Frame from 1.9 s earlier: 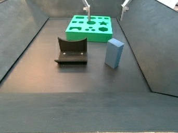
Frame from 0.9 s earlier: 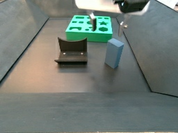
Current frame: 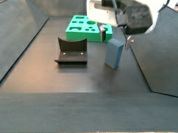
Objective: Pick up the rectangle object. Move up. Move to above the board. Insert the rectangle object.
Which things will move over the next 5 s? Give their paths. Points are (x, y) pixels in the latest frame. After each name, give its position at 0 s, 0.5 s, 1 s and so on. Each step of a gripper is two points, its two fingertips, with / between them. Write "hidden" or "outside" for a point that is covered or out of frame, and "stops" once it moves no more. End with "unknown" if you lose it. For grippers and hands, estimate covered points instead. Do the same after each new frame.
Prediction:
blue rectangular block: (114, 53) (114, 53) (114, 53) (114, 53) (114, 49) (115, 40) (115, 32) (117, 16) (120, 5) (114, 1) hidden
gripper: (104, 41)/(125, 48) (107, 45)/(126, 53) (111, 51)/(119, 55) (110, 49)/(118, 53) (110, 49)/(118, 53) (110, 39)/(119, 43) (111, 29)/(121, 33) (112, 13)/(124, 16) outside outside outside

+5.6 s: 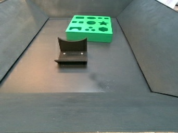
blue rectangular block: hidden hidden hidden hidden hidden (83, 1) (81, 5) (80, 7) stops
gripper: outside outside outside outside outside outside (76, 1)/(82, 1) (77, 5)/(83, 5) (78, 7)/(84, 7) stops

